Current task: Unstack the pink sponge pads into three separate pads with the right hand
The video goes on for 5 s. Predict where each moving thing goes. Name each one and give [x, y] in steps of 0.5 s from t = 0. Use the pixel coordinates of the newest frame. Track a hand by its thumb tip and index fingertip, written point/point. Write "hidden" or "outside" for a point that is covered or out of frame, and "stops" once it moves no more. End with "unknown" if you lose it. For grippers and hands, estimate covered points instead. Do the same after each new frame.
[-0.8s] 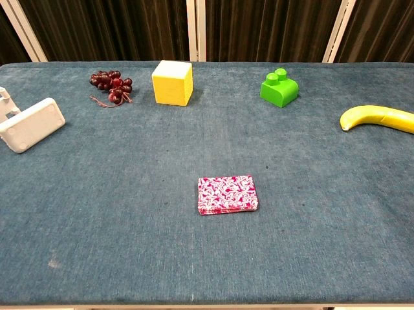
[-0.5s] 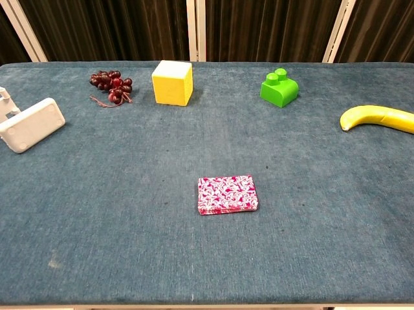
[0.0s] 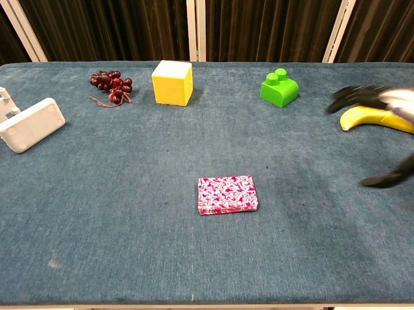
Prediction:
pink patterned sponge pad: [227, 192] [227, 192] [227, 192] [227, 192] [227, 192] [231, 163] [238, 147] [243, 144] stops
five-fingered robot hand: [362, 183]/[328, 110] [251, 217]/[228, 163] [237, 215]/[219, 172] [235, 213]/[219, 176] [234, 211]/[220, 176] [237, 181]/[225, 148] [244, 161]/[232, 134] [251, 155]/[235, 126] [256, 199]/[231, 158] [247, 211]/[225, 173] [239, 210]/[221, 175]

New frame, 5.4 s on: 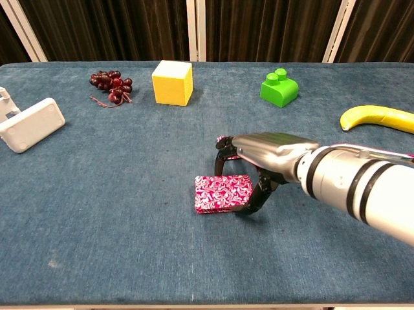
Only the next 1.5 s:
pink patterned sponge pad: [224, 192] [292, 150] [333, 172] [336, 182]
five-fingered robot hand: [233, 209]/[217, 176] [302, 169]/[285, 134] [348, 185]/[325, 145] outside

